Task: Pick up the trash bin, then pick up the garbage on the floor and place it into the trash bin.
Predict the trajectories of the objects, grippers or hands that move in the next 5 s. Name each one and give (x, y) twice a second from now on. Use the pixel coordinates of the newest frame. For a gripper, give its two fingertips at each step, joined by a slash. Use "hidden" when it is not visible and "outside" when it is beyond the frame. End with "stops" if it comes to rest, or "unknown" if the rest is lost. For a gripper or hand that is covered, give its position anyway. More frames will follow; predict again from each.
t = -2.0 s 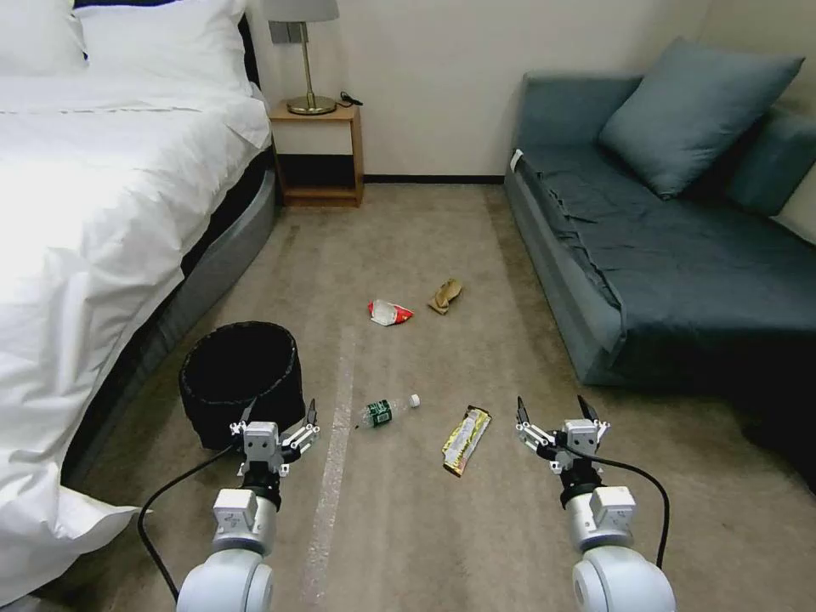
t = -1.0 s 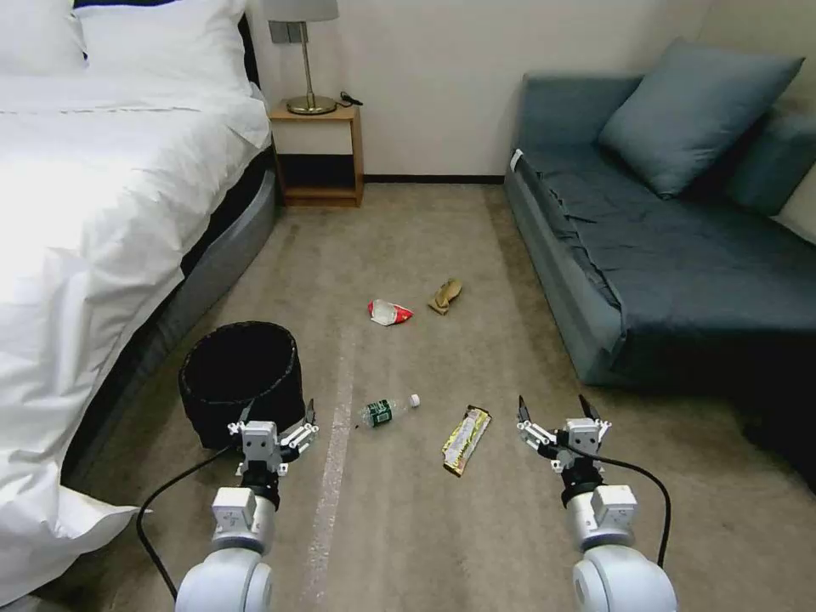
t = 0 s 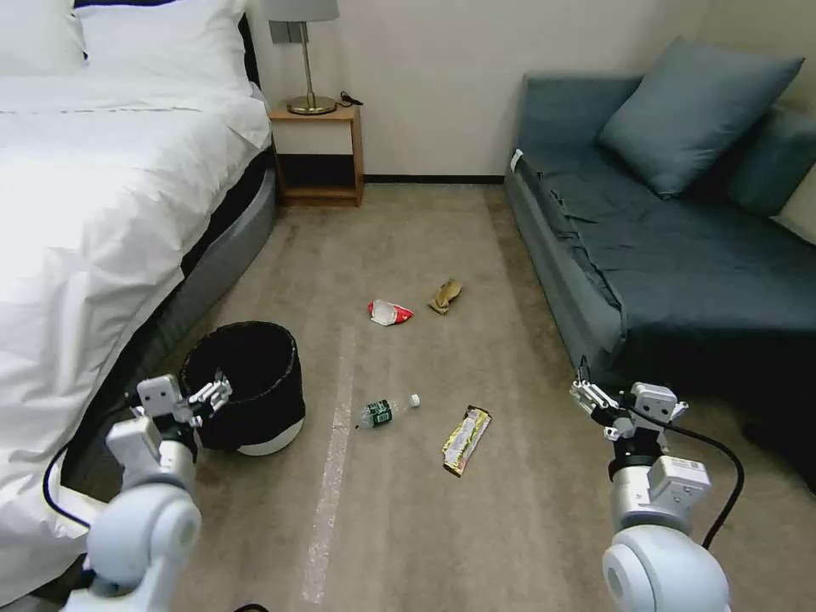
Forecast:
black-lined trash bin: (242, 386) (242, 386) (242, 386) (242, 386) (242, 386) (237, 389) (228, 393) (221, 385) (217, 381) (212, 377) (210, 376)
yellow snack wrapper: (465, 440) (465, 440) (465, 440) (465, 440) (465, 440) (465, 440) (465, 440) (465, 440) (467, 447) (471, 466) (474, 486)
plastic bottle with green label: (386, 411) (386, 411) (386, 411) (386, 411) (386, 411) (386, 411) (386, 411) (386, 411) (386, 417) (387, 434) (386, 452)
crumpled brown paper: (445, 296) (445, 296) (445, 296) (445, 296) (445, 296) (445, 296) (445, 296) (445, 296) (446, 299) (448, 308) (449, 318)
crushed red and white paper cup: (389, 312) (389, 312) (389, 312) (389, 312) (389, 312) (389, 312) (389, 312) (389, 312) (389, 316) (390, 327) (389, 337)
robot's left gripper: (160, 389)/(223, 373) (138, 371)/(194, 352) (150, 391)/(198, 370) (163, 397)/(205, 377) (175, 396)/(193, 387) (181, 393)/(185, 391) (161, 364)/(165, 363) (151, 354)/(154, 353) (150, 358)/(153, 357) (146, 356)/(149, 355) (144, 353)/(147, 352)
robot's right gripper: (657, 375)/(586, 362) (659, 374)/(587, 361) (655, 373)/(584, 360) (660, 373)/(589, 359) (663, 374)/(592, 359) (665, 374)/(594, 359) (665, 374)/(593, 358) (627, 382)/(557, 376) (605, 384)/(538, 380) (600, 385)/(533, 382) (595, 385)/(528, 383)

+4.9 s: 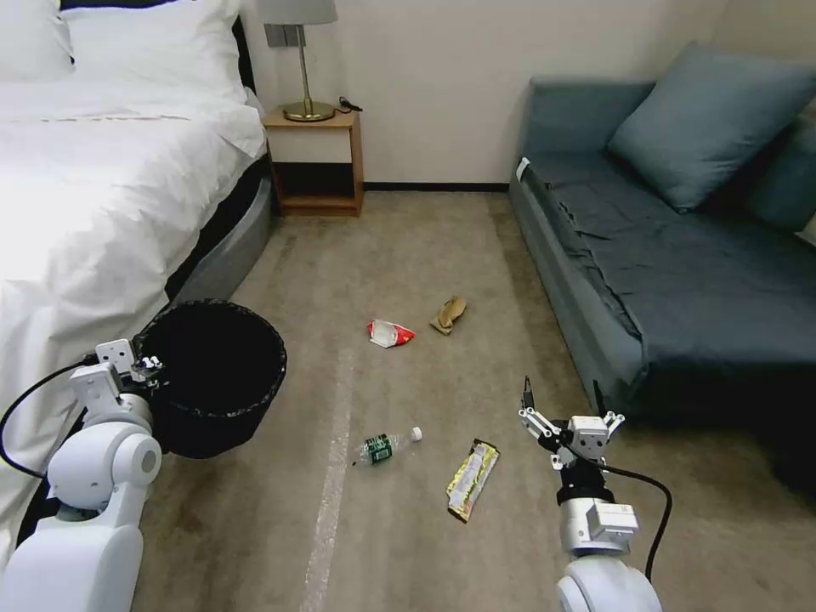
black-lined trash bin: (209, 376) (212, 375) (218, 377) (218, 380) (217, 380) (216, 379) (216, 379) (217, 376) (222, 375) (239, 382) (263, 395)
yellow snack wrapper: (473, 479) (477, 514) (477, 515) (477, 515) (477, 515) (479, 516) (481, 516) (491, 517) (492, 491) (442, 449) (360, 405)
plastic bottle with green label: (386, 446) (386, 477) stops
crumpled brown paper: (449, 315) (450, 330) stops
crushed red and white paper cup: (389, 334) (389, 351) stops
robot's left gripper: (144, 353)/(147, 353) (146, 353)/(149, 352) (160, 352)/(163, 351) (156, 358)/(159, 357) (152, 358)/(155, 358) (152, 358)/(155, 357) (151, 357)/(154, 356) (152, 354)/(155, 354) (154, 353)/(157, 352) (190, 359)/(193, 359) (224, 374)/(227, 374)
robot's right gripper: (595, 385)/(529, 382) (592, 388)/(527, 386) (553, 443)/(501, 430) (506, 523)/(460, 510) (508, 521)/(463, 508) (510, 522)/(466, 509) (501, 520)/(471, 511) (500, 521)/(484, 516) (498, 517)/(497, 517) (424, 378)/(424, 378) (301, 347)/(301, 347)

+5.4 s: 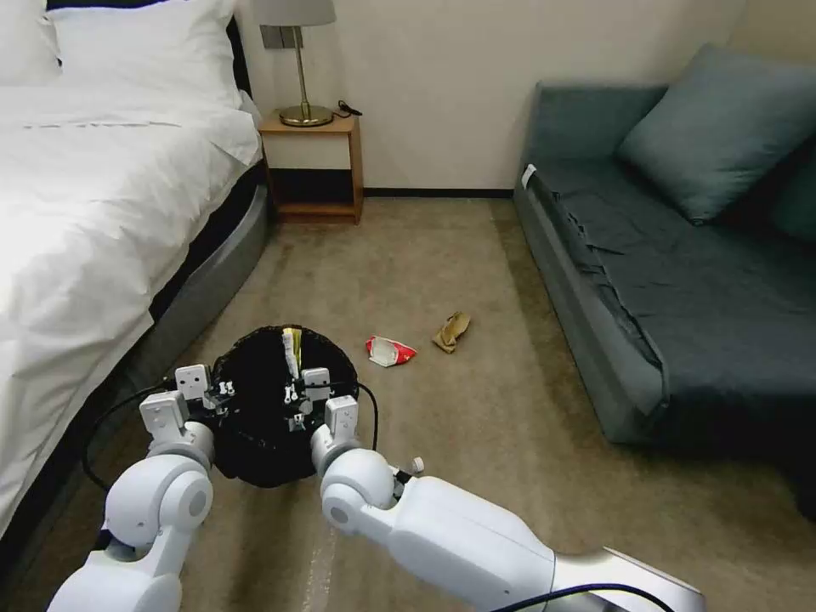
black-lined trash bin: (282, 405) (282, 405) (264, 399) (253, 397) (242, 394) (240, 398) (238, 402) (236, 406) (239, 407) (242, 408) (258, 406)
yellow snack wrapper: (294, 370) hidden (279, 431) (270, 427) (261, 423) (259, 428) (258, 432) (258, 435) (260, 435) (262, 436) (280, 433)
plastic bottle with green label: (386, 478) (386, 478) (386, 478) (386, 478) (386, 478) (386, 478) (386, 478) (384, 464) (372, 393) (359, 322) (251, 343)
robot's left gripper: (224, 376)/(227, 376) (223, 378)/(226, 377) (208, 374)/(211, 374) (173, 360)/(176, 360) (179, 370)/(182, 370) (177, 374)/(180, 374) (179, 379)/(182, 378) (169, 384)/(172, 383) (160, 386)/(163, 385) (168, 385)/(171, 384) (200, 385)/(202, 384)
robot's right gripper: (296, 373)/(291, 373) (309, 372)/(274, 378) (366, 315)/(312, 318) (450, 397)/(403, 407) (393, 428)/(376, 476) (373, 449)/(375, 496) (381, 450)/(385, 496) (383, 465)/(386, 494) (388, 463)/(388, 471) (394, 330)/(390, 337) (235, 349)/(229, 356)

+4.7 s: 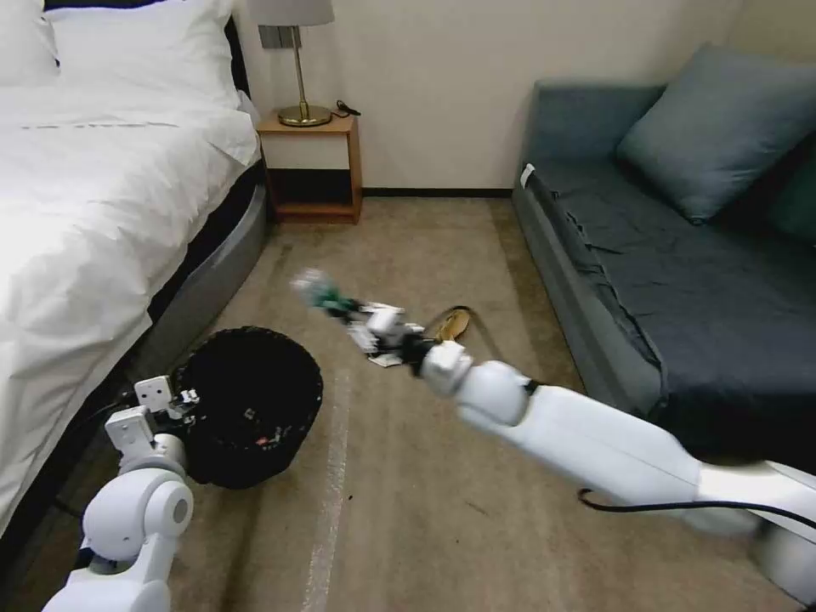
black-lined trash bin: (247, 407) (261, 405) (259, 402) (254, 400) (249, 397) (244, 392) (239, 389) (235, 388) (233, 384) stops
yellow snack wrapper: (269, 433) (283, 433) hidden (279, 421) (276, 418) (272, 413) (267, 409) (264, 408) (262, 404) stops
plastic bottle with green label: (328, 297) (228, 361) (239, 377) (244, 406) (244, 416) (239, 411) (235, 408) (231, 407) (229, 403) stops
crumpled brown paper: (451, 332) (451, 332) (451, 332) (451, 332) (451, 332) (451, 332) (451, 334) (451, 348) (455, 386) (459, 427) (463, 450)
crushed red and white paper cup: (389, 352) (389, 352) (389, 352) (389, 352) (389, 352) (389, 352) (388, 355) (386, 371) (383, 412) (381, 457) (380, 484)
robot's left gripper: (185, 385)/(188, 384) (201, 383)/(203, 382) (197, 381)/(200, 380) (190, 382)/(193, 381) (185, 378)/(188, 377) (180, 373)/(183, 372) (175, 372)/(178, 371) (169, 371)/(172, 370) stops
robot's right gripper: (339, 301)/(334, 308) (242, 369)/(236, 375) (259, 363)/(235, 392) (290, 292)/(242, 332) (530, 230)/(468, 240) (621, 335)/(544, 330) (571, 367)/(500, 371) (560, 368)/(492, 374) (554, 367)/(488, 373) (550, 367)/(486, 374) (546, 368)/(482, 374)

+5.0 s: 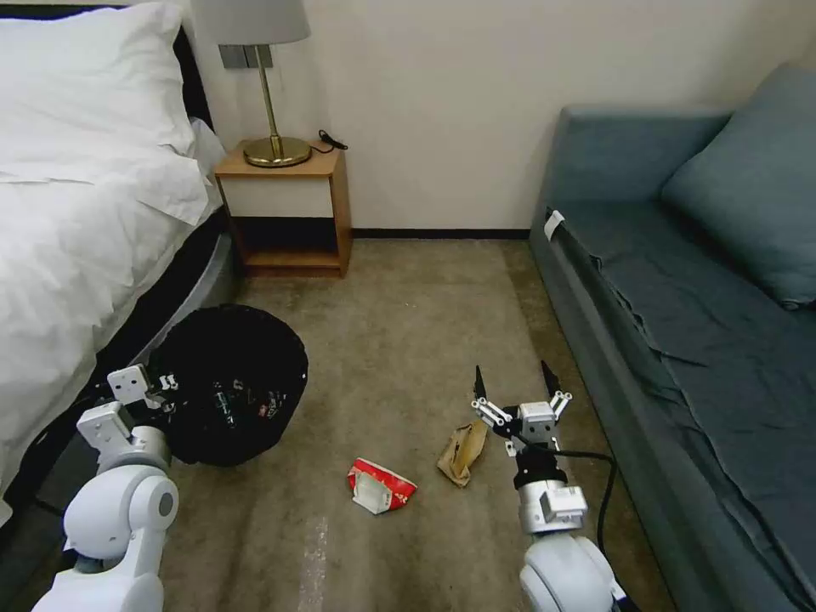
black-lined trash bin: (228, 384) (225, 382) (217, 385) (216, 385) (214, 386) (221, 386) (241, 397) (252, 400) (260, 400) (262, 400) (248, 396)
yellow snack wrapper: (259, 403) (258, 401) (252, 403) (251, 403) (250, 404) (254, 405) (273, 415) hidden hidden hidden (275, 414)
plastic bottle with green label: (223, 403) (222, 401) (216, 404) (214, 404) (212, 405) (217, 405) (236, 416) (247, 419) (254, 419) hidden (242, 412)
crumpled brown paper: (463, 451) (463, 451) (463, 451) (463, 451) (468, 452) (466, 417) (380, 316) (312, 339) (261, 383) (248, 420) (242, 426)
robot's left gripper: (164, 368)/(167, 367) (160, 367)/(163, 366) (151, 373)/(154, 371) (151, 372)/(154, 371) (148, 373)/(151, 372) (154, 372)/(157, 371) (180, 380)/(183, 379) (198, 381)/(200, 381) (199, 382)/(202, 382) (202, 384)/(205, 383) (185, 379)/(188, 378)
robot's right gripper: (545, 368)/(482, 374) (487, 392)/(439, 390) (487, 438)/(445, 435) (493, 456)/(456, 452) (482, 456)/(465, 455) (478, 440)/(478, 440) (406, 319)/(405, 319) (290, 363)/(290, 363) (290, 377)/(276, 383) (299, 359)/(255, 380) (374, 281)/(317, 287)

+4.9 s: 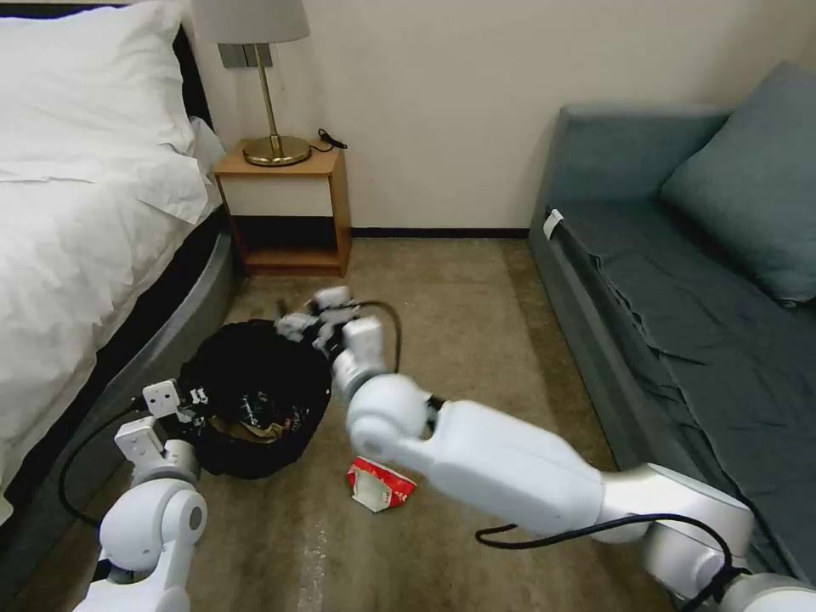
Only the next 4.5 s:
black-lined trash bin: (255, 398) (229, 391) (228, 396) (228, 400) (227, 404) (225, 405) (222, 406) (220, 406) (228, 405) (241, 402)
yellow snack wrapper: (281, 416) (259, 411) (258, 414) (257, 418) (256, 421) (254, 422) (252, 423) (250, 421) (258, 422) hidden
plastic bottle with green label: (249, 413) (224, 408) (222, 411) (220, 415) (218, 417) (217, 418) (215, 419) (213, 417) (220, 418) hidden
crumpled brown paper: (247, 427) (226, 422) (224, 426) (223, 431) (221, 434) (220, 436) (217, 437) (215, 435) (223, 436) (239, 432)
crushed red and white paper cup: (380, 486) (380, 486) (380, 486) (380, 486) (380, 486) (379, 486) (379, 486) (389, 468) (370, 316) (268, 355)
robot's left gripper: (193, 381)/(196, 380) (167, 376)/(170, 375) (164, 385)/(167, 384) (163, 386)/(166, 385) (162, 387)/(166, 386) (160, 388)/(163, 387) (158, 389)/(161, 388) (155, 390)/(158, 389) (160, 387)/(163, 386) (178, 387)/(181, 386)
robot's right gripper: (342, 290)/(284, 302) (435, 348)/(385, 356) (407, 417)/(369, 451) (379, 460)/(351, 501) (382, 458)/(357, 495) (392, 465)/(372, 497) (384, 481)/(375, 495) (384, 481)/(384, 481) (401, 322)/(401, 322) (254, 358)/(254, 358)

